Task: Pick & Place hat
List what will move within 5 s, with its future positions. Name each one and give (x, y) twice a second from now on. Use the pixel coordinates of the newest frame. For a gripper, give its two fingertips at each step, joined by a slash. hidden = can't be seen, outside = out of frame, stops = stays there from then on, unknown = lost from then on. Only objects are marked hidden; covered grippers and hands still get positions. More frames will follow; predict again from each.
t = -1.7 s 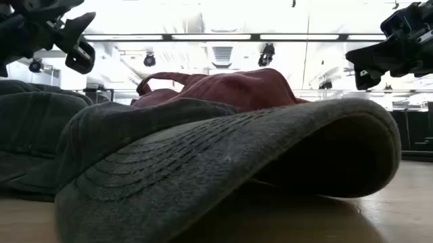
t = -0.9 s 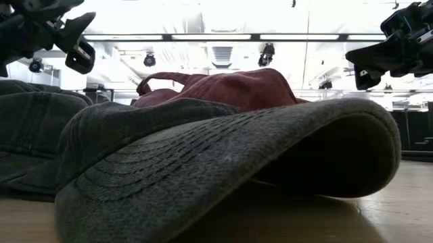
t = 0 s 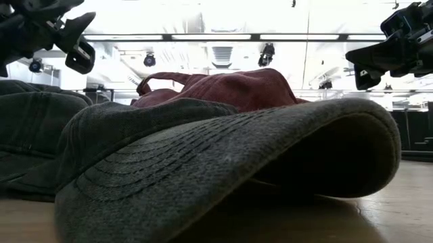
red baseball cap: (223, 108) (223, 108) (223, 108) (223, 108) (223, 108) (223, 108) (219, 107) (212, 82) (244, 20) hidden hidden
dark grey baseball cap: (220, 159) (220, 159) (220, 159) (220, 159) (220, 159) (220, 159) (215, 159) (190, 154) (169, 135) stops
robot's right gripper: (347, 55)/(347, 55) (349, 25)/(349, 25) (343, 7)/(343, 7) (373, 26)/(373, 26) (381, 33)/(374, 54) (380, 101)/(353, 110) (346, 142)/(323, 140) (291, 113)/(290, 114) outside (287, 71)/(287, 71) (290, 94)/(299, 100)

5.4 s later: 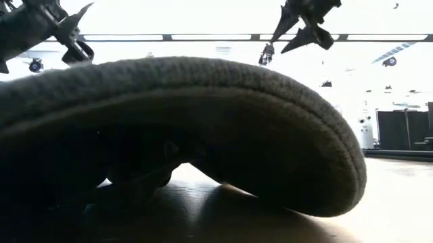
dark grey baseball cap: (169, 135) (169, 135) (169, 135) (150, 135) (127, 135) (103, 135) (118, 149) (181, 86) (214, 52) (204, 87) (194, 123)
robot's left gripper: (89, 1)/outside outside (103, 24)/(97, 9) (74, 2)/outside (130, 54)/(119, 45) (96, 121)/(83, 116) (119, 90)/(107, 82) outside outside (68, 29)/(64, 22) (4, 60)/(2, 52)
robot's right gripper: (269, 44)/(278, 53) (274, 32)/(281, 47) (313, 3)/(322, 37) outside/(366, 43) (269, 53)/(371, 174) (156, 85)/(190, 129) (156, 89)/(174, 112) (220, 33)/(220, 34) (230, 8)/(230, 8) (201, 69)/(202, 70) (179, 28)/(190, 36)

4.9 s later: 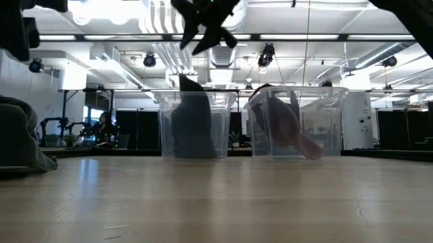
dark grey baseball cap: (17, 136) (17, 143) (85, 154) (88, 153) (89, 154) (96, 154) (101, 150) (99, 150) (89, 149) (87, 142) (139, 95)
robot's left gripper: (20, 54)/(18, 46) outside (134, 98)/(140, 88) (41, 108)/(45, 105) outside outside (31, 110)/(37, 77) (91, 102)/(91, 97) (62, 146)/(59, 140) (53, 123)/(46, 107) (126, 19)/(128, 1)
robot's right gripper: (180, 47)/(191, 53) (218, 12)/(225, 25) (218, 75)/(235, 98) (182, 82)/(204, 118) (121, 63)/(149, 101) (131, 126)/(158, 153) (180, 100)/(200, 117) (153, 88)/(190, 134) (99, 126)/(138, 171) (116, 119)/(133, 139) (172, 54)/(172, 55)

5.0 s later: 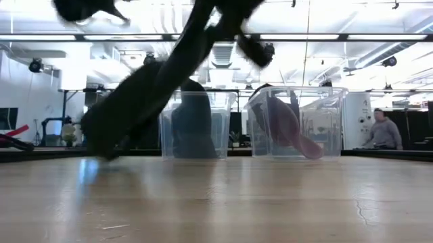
dark grey baseball cap: (194, 123) (202, 126) stops
dark grey baseball cap: (139, 95) (216, 26) (201, 101) (201, 108) (201, 115) stops
robot's left gripper: (126, 19)/(128, 1) outside outside (116, 34)/(124, 22) (118, 30)/(125, 18) outside outside (106, 23)/(92, 5) (106, 50)/(95, 34) (103, 50)/(91, 36) (100, 51)/(88, 43)
robot's right gripper: (172, 54)/(172, 55) outside (209, 66)/(210, 67) (197, 88)/(200, 89) (204, 39)/(214, 44) outside/(238, 7) outside (315, 2)/(310, 18) (329, 65)/(325, 77) (335, 92)/(331, 101) (335, 91)/(331, 101)

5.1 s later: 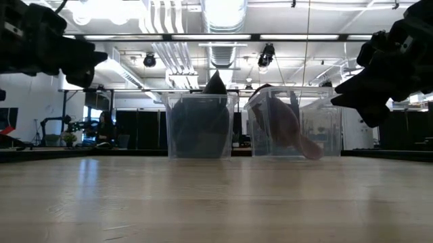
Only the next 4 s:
robot's right gripper: (335, 91)/(331, 101) (335, 91)/(331, 101) (335, 91)/(331, 100) outside (361, 29)/(349, 36) (370, 35)/(357, 42) (370, 38)/(356, 47) stops

